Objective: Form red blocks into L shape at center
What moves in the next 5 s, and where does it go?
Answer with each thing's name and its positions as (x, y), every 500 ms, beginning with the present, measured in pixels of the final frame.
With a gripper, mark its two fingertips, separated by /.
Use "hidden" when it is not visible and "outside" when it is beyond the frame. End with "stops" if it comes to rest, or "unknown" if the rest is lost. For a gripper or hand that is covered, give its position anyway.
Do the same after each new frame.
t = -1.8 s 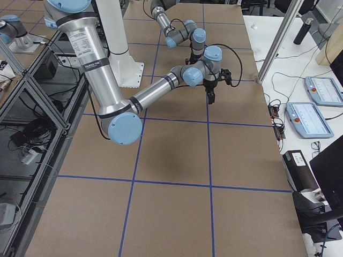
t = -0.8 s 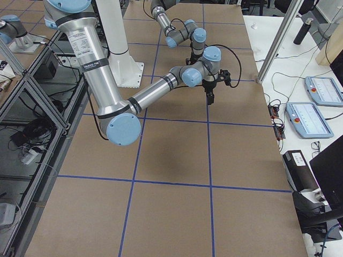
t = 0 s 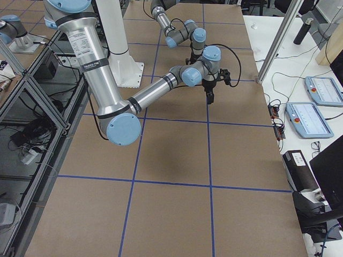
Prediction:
robot's left gripper: (190, 70)/(198, 70) (188, 69)/(199, 70) (191, 62)/(202, 62) (191, 46)/(203, 49) (198, 27)/(203, 34) (205, 12)/(205, 19) outside/(203, 5) outside/(196, 4) outside/(193, 0) outside outside
robot's right gripper: (206, 92)/(209, 103) (206, 91)/(209, 103) (206, 90)/(209, 101) (205, 86)/(208, 98) (210, 91)/(212, 103) (221, 106)/(223, 120) (217, 129)/(217, 145) (208, 139)/(206, 156) (207, 142)/(205, 159) (206, 146)/(203, 164) (203, 151)/(201, 169)

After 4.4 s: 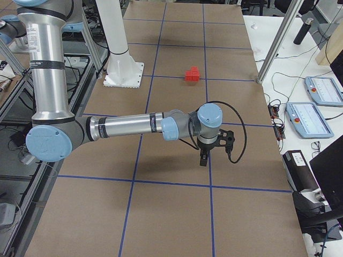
robot's right gripper: (206, 145)/(204, 162) (205, 150)/(203, 167) (198, 152)/(198, 170) (193, 147)/(193, 165) (193, 145)/(193, 163) (193, 144)/(192, 163) (196, 151)/(195, 169) (196, 153)/(195, 172) (192, 157)/(191, 176) (187, 160)/(186, 178) (187, 161)/(186, 180)

